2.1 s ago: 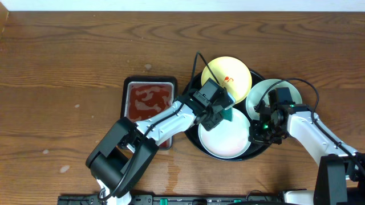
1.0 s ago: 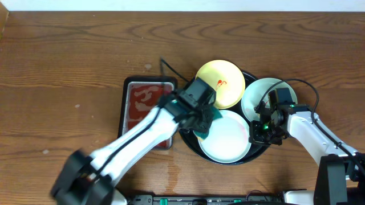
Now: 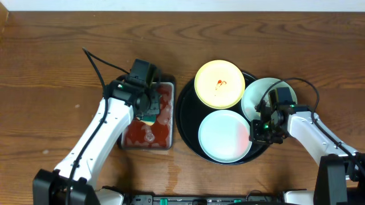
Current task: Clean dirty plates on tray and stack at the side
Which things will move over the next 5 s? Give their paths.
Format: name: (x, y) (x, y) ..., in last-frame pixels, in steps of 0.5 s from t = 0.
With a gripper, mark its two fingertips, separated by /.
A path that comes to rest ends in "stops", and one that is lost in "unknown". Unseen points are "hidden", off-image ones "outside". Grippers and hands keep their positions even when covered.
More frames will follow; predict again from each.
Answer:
green and yellow sponge: (149, 114) (148, 119) (149, 122) (149, 123) (148, 124) (147, 125) (148, 126) (148, 127) (149, 125) (150, 119) (152, 116)
robot's left gripper: (147, 108)/(149, 107) (147, 116)/(149, 115) (148, 117)/(152, 117) (141, 122)/(157, 118) (144, 129)/(157, 126) (146, 130)/(148, 130) (142, 124)/(160, 120) (141, 114)/(159, 111) (149, 112)/(150, 112) (145, 103)/(157, 101) (139, 120)/(155, 117)

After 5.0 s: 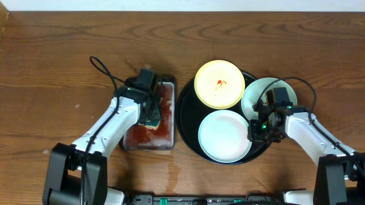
pale green plate with pink smear: (225, 136) (225, 136) (224, 136) (229, 129) (239, 118) (241, 113) (239, 110) (237, 107) (238, 102) (239, 98) (238, 91)
robot's right gripper: (249, 138)/(251, 138) (250, 139)/(250, 139) (248, 140)/(248, 140) (254, 123)/(254, 123) (269, 116)/(269, 116) (274, 108)/(274, 108) (266, 103)/(266, 103) (259, 100)/(259, 100) (254, 100)/(254, 100) (256, 93)/(256, 93) (256, 81)/(256, 81)

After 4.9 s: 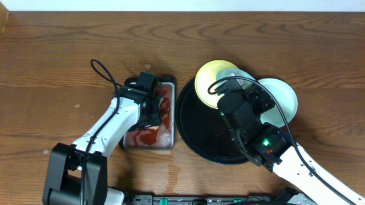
pale green plate with pink smear: (238, 91) (238, 88) (238, 86) (257, 81) (295, 72) (333, 96) (329, 107) (323, 109) stops
robot's right gripper: (256, 82)/(256, 82) (255, 78)/(255, 78) (258, 77)/(258, 77) (283, 84)/(283, 84) (318, 92)/(318, 92) (348, 122)/(348, 122) (338, 138)/(338, 138) (337, 125)/(338, 131) (322, 101)/(329, 109) (297, 95)/(308, 101) (296, 103)/(299, 105)

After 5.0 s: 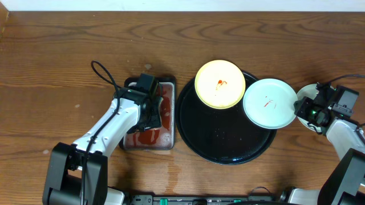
pale green plate with red streak: (270, 104) (271, 101) (270, 103) (268, 105) (259, 107) (244, 112) (226, 120) (217, 130) (218, 127) stops
robot's left gripper: (137, 127)/(155, 124) (137, 127)/(155, 124) (137, 127)/(155, 124) (137, 127)/(155, 124) (137, 127)/(155, 124) (137, 127)/(155, 124) (137, 127)/(155, 124) (137, 127)/(155, 124) (141, 119)/(158, 115) (144, 107)/(161, 104) (142, 108)/(159, 105)
robot's right gripper: (296, 103)/(299, 105) (295, 109)/(295, 109) (292, 113)/(293, 113) (290, 114)/(290, 114) (281, 113)/(281, 113) (266, 117)/(266, 117) (250, 124)/(250, 124) (240, 128)/(240, 128) stops

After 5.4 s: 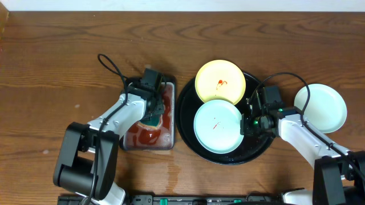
green and yellow sponge: (152, 117) (151, 118) (148, 115) (146, 110) (145, 106) (144, 102) (142, 99) (143, 96) stops
robot's left gripper: (147, 111)/(155, 109) (150, 112)/(151, 112) (148, 107)/(150, 107) (149, 107)/(151, 107) (148, 105)/(149, 104) (145, 98)/(147, 98) (143, 95)/(144, 95) (141, 91)/(142, 90) stops
robot's right gripper: (243, 129)/(243, 129) (243, 129)/(243, 129) (243, 129)/(243, 129) (244, 133)/(244, 133) (248, 133)/(248, 133) (250, 129)/(250, 129) stops

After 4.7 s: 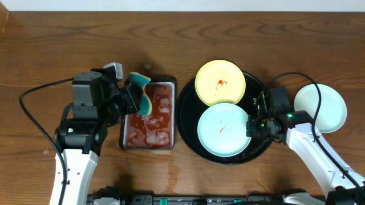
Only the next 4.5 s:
green and yellow sponge: (140, 94) (140, 95) (140, 96) (141, 97) (142, 98) (144, 103) (148, 119) (174, 118) (207, 128) (224, 133)
robot's left gripper: (140, 90)/(142, 90) (141, 92)/(142, 92) (141, 93)/(142, 92) (141, 93)/(142, 93) (141, 93)/(142, 93) (145, 99)/(147, 98) (148, 120)/(150, 119) (177, 114)/(179, 113) (217, 123)/(219, 124) (225, 126)/(226, 126)
robot's right gripper: (250, 129)/(250, 129) (250, 129)/(250, 129) (250, 129)/(250, 129) (250, 129)/(250, 129) (250, 129)/(250, 129) (250, 129)/(250, 129) (250, 129)/(250, 129) (250, 134)/(250, 134) (250, 138)/(250, 138) (249, 138)/(249, 138)

